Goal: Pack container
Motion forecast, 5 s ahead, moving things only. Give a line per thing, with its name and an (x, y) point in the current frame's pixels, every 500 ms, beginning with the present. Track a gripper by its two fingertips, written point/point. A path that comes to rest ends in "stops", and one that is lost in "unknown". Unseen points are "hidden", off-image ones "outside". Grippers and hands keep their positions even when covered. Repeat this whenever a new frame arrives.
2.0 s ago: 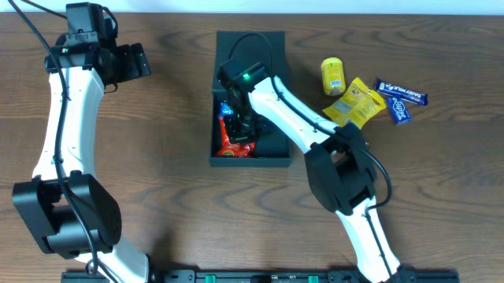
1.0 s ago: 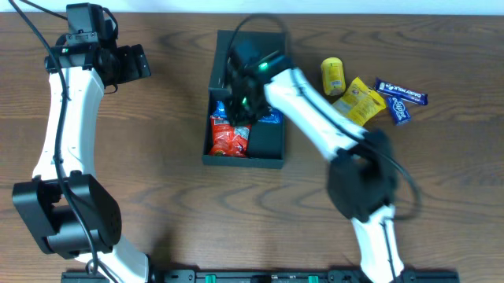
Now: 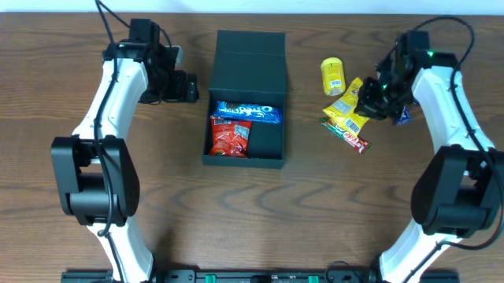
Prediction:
yellow snack bag: (354, 106) (354, 106) (354, 106) (353, 107) (349, 91) (310, 91) (248, 111) (234, 119) (236, 123) (240, 126) (245, 127)
left gripper: (196, 90)/(165, 86) (197, 78)/(167, 73) (197, 76)/(168, 71) (196, 75)/(167, 71) (196, 74)/(167, 70) (191, 71)/(162, 67) (183, 67)/(153, 64) stops
right gripper: (361, 101)/(381, 109) (359, 113)/(379, 134) (350, 109)/(366, 137) (348, 116)/(355, 127) (344, 104)/(347, 109) (306, 106)/(309, 111) (246, 125)/(250, 129) (234, 131)/(237, 135) (228, 137)/(239, 143) (227, 135)/(243, 144) (236, 124)/(249, 131)

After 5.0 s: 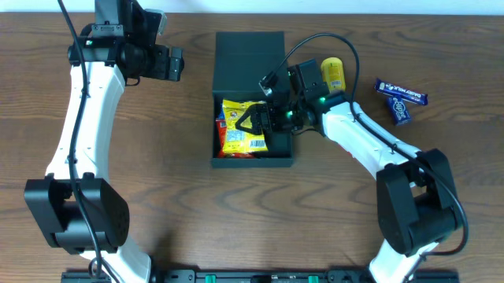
yellow snack bag: (245, 127) (240, 128) (235, 130) stops
right gripper: (236, 124)/(249, 131) (241, 126)/(245, 131) (242, 129)/(247, 134) (231, 134)/(247, 141) (242, 118)/(253, 124) (248, 121)/(255, 129) (243, 123)/(250, 129) (258, 98)/(269, 103) (313, 72)/(341, 70) (316, 69)/(349, 68) (322, 71)/(349, 71)

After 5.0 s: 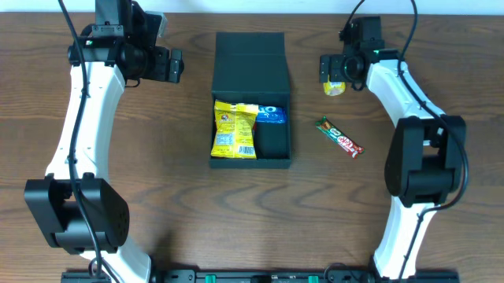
small yellow bottle: (333, 76) (333, 76) (334, 75) (328, 65) (323, 55) (310, 76) (279, 116) (263, 133) (264, 136) stops
right gripper: (322, 71)/(349, 71) (320, 75)/(347, 75) (324, 75)/(344, 75) (317, 63)/(339, 61) (311, 50)/(333, 48) (298, 73)/(321, 70) (267, 114)/(291, 112) (248, 129)/(276, 129) (268, 119)/(298, 120) (303, 101)/(334, 103) (347, 85)/(377, 89)

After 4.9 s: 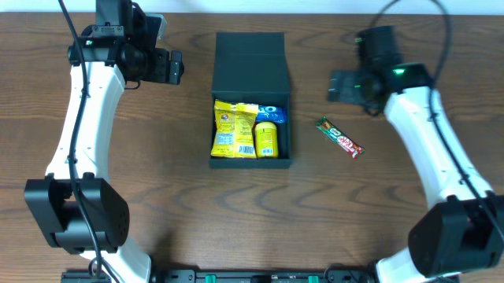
small blue mint tin: hidden (398, 110) (398, 110) (398, 110) (397, 111) (373, 116) (334, 125) (295, 133) (279, 142) stops
right gripper: (332, 86)/(362, 90) (382, 86)/(410, 89) (387, 94)/(411, 96) (385, 100)/(407, 101) (387, 100)/(404, 101) (363, 105)/(380, 105) (323, 113)/(340, 112) (283, 121)/(301, 119) (260, 124)/(287, 122) (272, 114)/(303, 113) (310, 106)/(338, 100)

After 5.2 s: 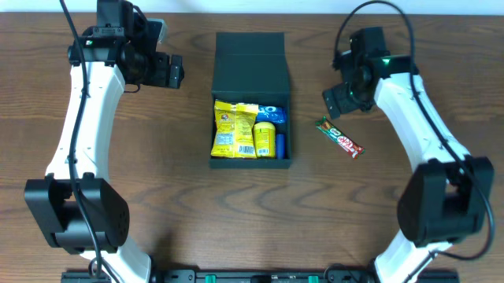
red and green KitKat bar: (340, 138) (340, 138) (340, 138) (340, 138) (340, 138) (337, 136) (314, 94) (268, 102) (259, 126) (260, 133) (260, 134)
right gripper: (328, 105)/(354, 96) (326, 116)/(347, 106) (323, 126)/(339, 115) (325, 128)/(337, 119) (328, 128)/(336, 120) (325, 126)/(335, 120) (304, 81)/(314, 78) (255, 92)/(265, 86) (247, 106)/(259, 103) (245, 111)/(269, 109) (263, 94)/(301, 91)

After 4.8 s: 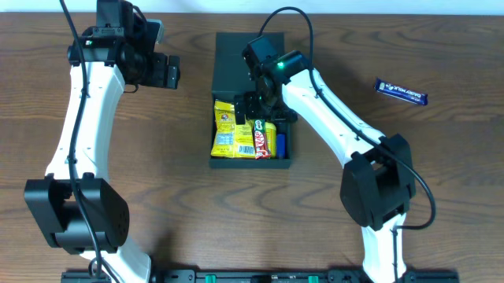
dark blue Dairy Milk bar: (401, 92) (401, 92) (401, 92) (401, 93) (400, 94) (400, 94) (399, 93) (396, 94) (393, 94) (368, 82) (292, 80)
right gripper: (238, 111)/(277, 108) (301, 70)/(337, 66) (366, 69)/(394, 58) (389, 77)/(411, 63) (386, 90)/(400, 77) (383, 92)/(396, 79) (388, 92)/(398, 82) (388, 92)/(397, 84) (386, 91)/(396, 85) (361, 75)/(372, 71) (287, 67)/(298, 64)

